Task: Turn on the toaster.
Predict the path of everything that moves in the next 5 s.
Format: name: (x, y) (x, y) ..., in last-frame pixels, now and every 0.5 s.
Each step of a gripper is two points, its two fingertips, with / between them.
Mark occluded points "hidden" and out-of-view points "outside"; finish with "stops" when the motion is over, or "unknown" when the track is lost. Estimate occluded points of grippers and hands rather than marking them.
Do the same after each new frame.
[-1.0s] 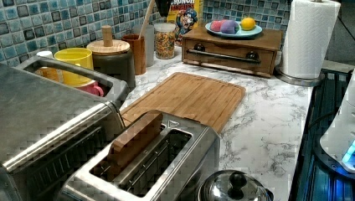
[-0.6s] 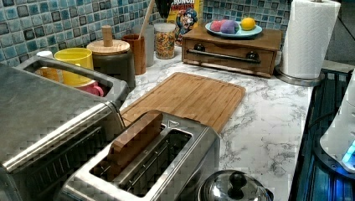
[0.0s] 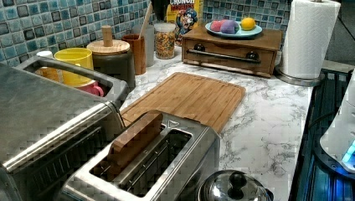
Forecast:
brown toast slice: (135, 148) (135, 148) (135, 148) (135, 148) (135, 148) (135, 148) (135, 152) (135, 155) (135, 158) (134, 161) (133, 165)
black robot gripper: (159, 18)/(161, 17) (152, 37)/(155, 36) (160, 61)/(162, 59) (177, 81)/(179, 79) (184, 77)/(186, 75) (186, 104)/(187, 101) (188, 114)/(190, 111) (191, 124)/(193, 121) (193, 134)/(195, 130) (192, 139)/(194, 136) (190, 145)/(192, 142)

